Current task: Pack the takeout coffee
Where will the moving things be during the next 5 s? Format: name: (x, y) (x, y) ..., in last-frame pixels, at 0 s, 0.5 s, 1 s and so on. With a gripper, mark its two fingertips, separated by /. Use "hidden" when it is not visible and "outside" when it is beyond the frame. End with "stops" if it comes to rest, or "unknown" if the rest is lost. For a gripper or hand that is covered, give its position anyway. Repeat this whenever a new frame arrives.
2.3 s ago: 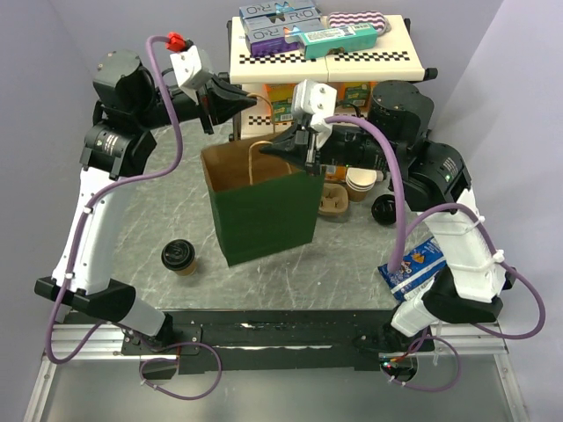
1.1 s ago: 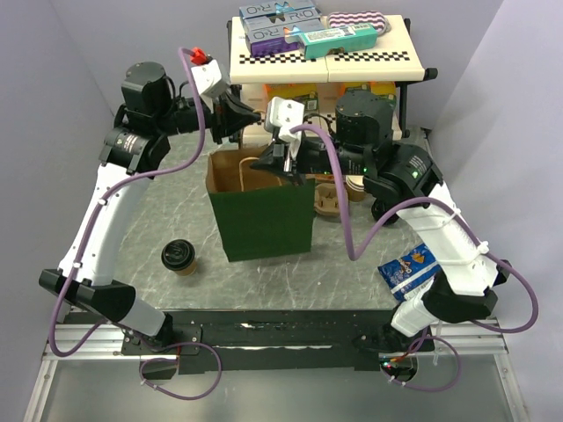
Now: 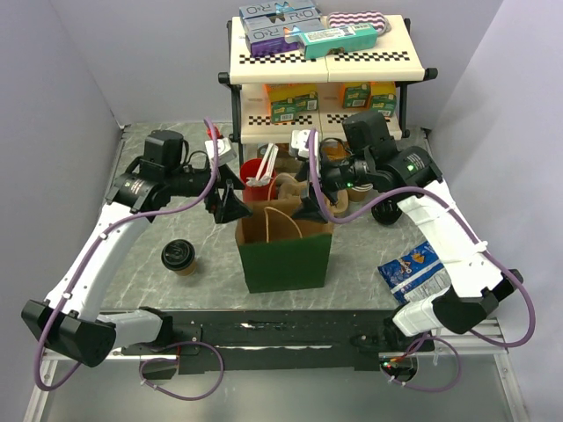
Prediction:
green paper bag: (284, 244) (288, 250) (286, 227) (283, 220) (278, 237) (263, 244) (267, 243) stops
cardboard cup carrier: hidden (286, 269) (283, 240) (283, 226) (287, 241) (265, 258) (268, 255) stops
robot's left gripper: (245, 188)/(254, 213) (246, 188)/(255, 212) (235, 179)/(248, 206) (234, 183)/(247, 209) (232, 191)/(244, 218) (180, 193)/(199, 216) (173, 227)/(182, 256) (175, 234)/(169, 265) (184, 234)/(175, 264) (185, 240)/(176, 266) (184, 243)/(177, 266)
robot's right gripper: (291, 215)/(294, 181) (289, 201)/(291, 180) (279, 170)/(279, 170) (273, 197)/(273, 197) (270, 202)/(270, 202) (281, 184)/(281, 183) (277, 193)/(283, 172) (278, 197)/(286, 168) stops

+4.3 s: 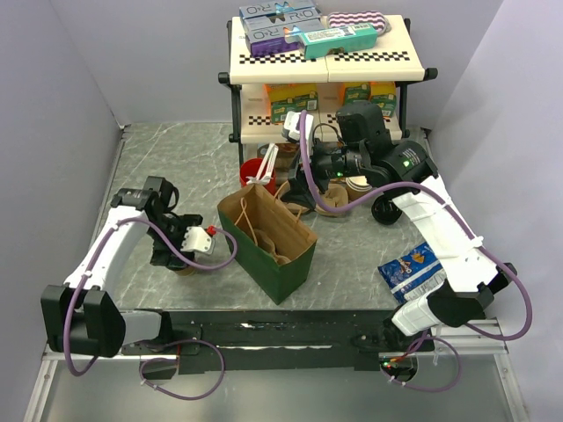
green paper bag: (268, 243) (268, 243) (268, 243) (268, 243) (268, 243) (268, 241) (272, 232) (274, 235) stops
cardboard cup carrier: (268, 255) (268, 255) (268, 255) (268, 255) (268, 255) (268, 254) (277, 239) (281, 245) (281, 245) (281, 244) (281, 240)
brown coffee cup with black lid: (179, 258) (180, 258) (181, 258) (188, 256) (192, 254) (188, 234) (191, 187) (218, 173) (239, 198) (258, 221) (267, 222)
robot's left gripper: (185, 237)/(176, 265) (184, 242)/(176, 266) (182, 243)/(177, 266) (184, 242)/(188, 265) (183, 238)/(191, 260) (180, 226)/(191, 248) (171, 171)/(189, 192) (204, 158)/(217, 186) (224, 184)/(231, 212) (245, 200)/(246, 231) (263, 204)/(258, 235)
robot's right gripper: (281, 197)/(289, 167) (281, 197)/(289, 167) (280, 196)/(291, 164) (286, 200)/(300, 173) (289, 219)/(297, 203) (294, 220)/(294, 220) (297, 209)/(297, 209) stops

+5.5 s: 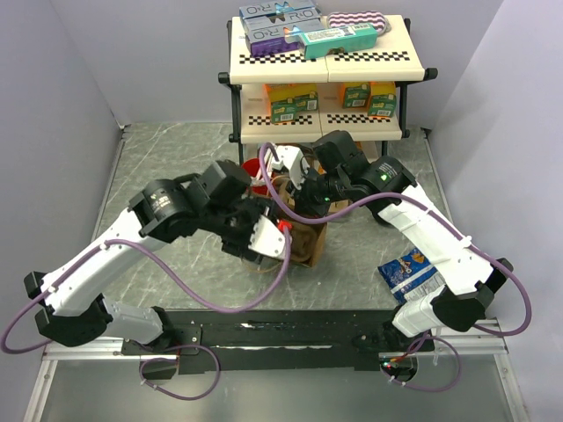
green paper bag: (278, 234) (271, 249) (271, 250) (269, 249) (269, 250) (266, 252) (264, 252) (263, 254) (260, 254) (257, 251) (259, 250)
cardboard cup carrier: (281, 238) hidden hidden hidden (277, 245) (276, 248) (274, 249) (272, 249) (269, 248) hidden hidden
robot's left gripper: (268, 217)/(259, 247) (267, 237)/(254, 262) (265, 239)/(251, 264) (256, 232)/(250, 258) (254, 234)/(249, 260) (250, 242)/(247, 268) (246, 234)/(246, 260) (240, 232)/(243, 257) (238, 232)/(241, 256) (236, 225)/(240, 249) (240, 222)/(243, 246)
robot's right gripper: (296, 210)/(296, 210) (290, 222)/(290, 222) (292, 222)/(292, 222) (287, 226)/(287, 226) (286, 219)/(286, 219) (285, 219)/(285, 219) (281, 224)/(281, 224) (280, 222)/(280, 222) (278, 225)/(278, 225) (275, 231)/(275, 231) (275, 231)/(275, 231)

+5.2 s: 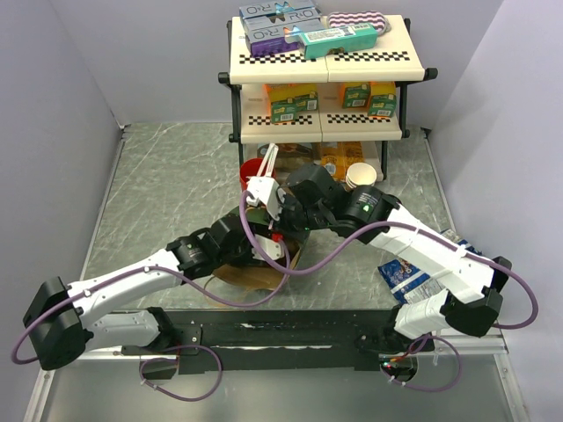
green paper bag: (259, 249) (262, 247) (261, 248) (255, 253) (255, 252) (255, 250) (254, 247) (251, 243) (247, 232) (242, 225) (241, 224)
robot's left gripper: (242, 221)/(245, 245) (249, 220)/(251, 243) (250, 220)/(252, 243) (243, 227)/(247, 260) (240, 230)/(245, 263) (234, 219)/(242, 251) (234, 223)/(243, 254) (229, 226)/(242, 256) (224, 216)/(239, 244) (222, 207)/(239, 234) (222, 200)/(240, 226)
robot's right gripper: (275, 230)/(275, 230) (278, 229)/(278, 229) (280, 227)/(280, 227) (276, 230)/(276, 230) (276, 231)/(276, 231) (276, 230)/(276, 230) (276, 230)/(276, 230) (280, 233)/(282, 225) (281, 232)/(285, 218) (277, 226)/(282, 211) (277, 226)/(282, 209)

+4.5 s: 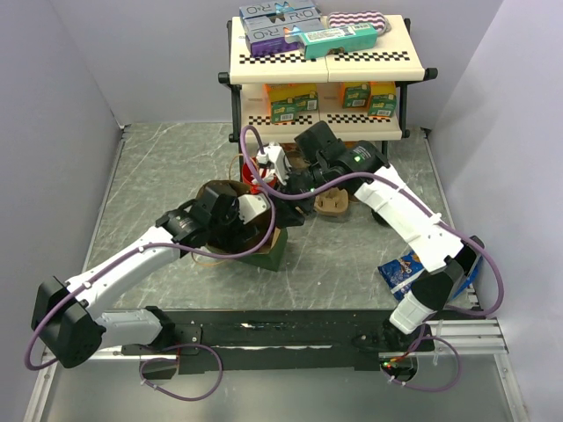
green paper bag: (242, 225) (241, 224) (237, 219) (233, 215) (231, 212) (230, 213) (230, 214) (230, 214) (229, 213) (221, 215) (211, 218)
robot's left gripper: (222, 208)/(239, 235) (222, 202)/(240, 229) (219, 194)/(239, 220) (214, 188)/(237, 212) (208, 182)/(235, 198) (210, 172)/(237, 188) (188, 142)/(219, 160) (167, 173)/(197, 186) (182, 197)/(190, 200) (178, 203)/(178, 203) (161, 207)/(161, 207)
robot's right gripper: (277, 227)/(282, 212) (277, 226)/(282, 209) (277, 224)/(282, 207) (277, 221)/(283, 204) (276, 218)/(283, 200) (277, 209)/(284, 190) (285, 159)/(296, 148) (276, 155)/(286, 146) stops

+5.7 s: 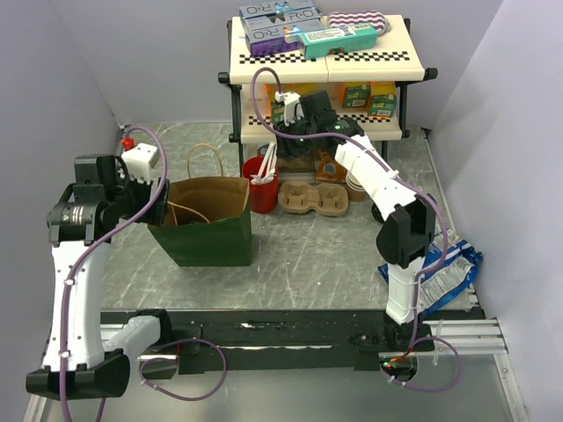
white wrapped straw: (271, 167) (271, 167) (271, 167) (271, 167) (273, 168) (281, 158) (277, 153) (250, 171) (241, 187) (239, 204) (237, 218)
robot's left gripper: (137, 201)/(167, 209) (127, 196)/(159, 203) (125, 194)/(156, 201) (124, 193)/(155, 199) (125, 188)/(157, 195) (127, 164)/(160, 170) (125, 160)/(159, 164) (121, 160)/(156, 163) (117, 160)/(153, 164) (118, 160)/(154, 164) (114, 157)/(152, 159)
robot's right gripper: (277, 155)/(287, 150) (276, 151)/(285, 147) (274, 155)/(282, 151) (275, 151)/(278, 149) (280, 157)/(280, 157) (297, 130)/(297, 130) (305, 112)/(305, 112) (275, 137)/(275, 137) (232, 161)/(232, 161) (228, 198)/(231, 192) (246, 178)/(262, 153)

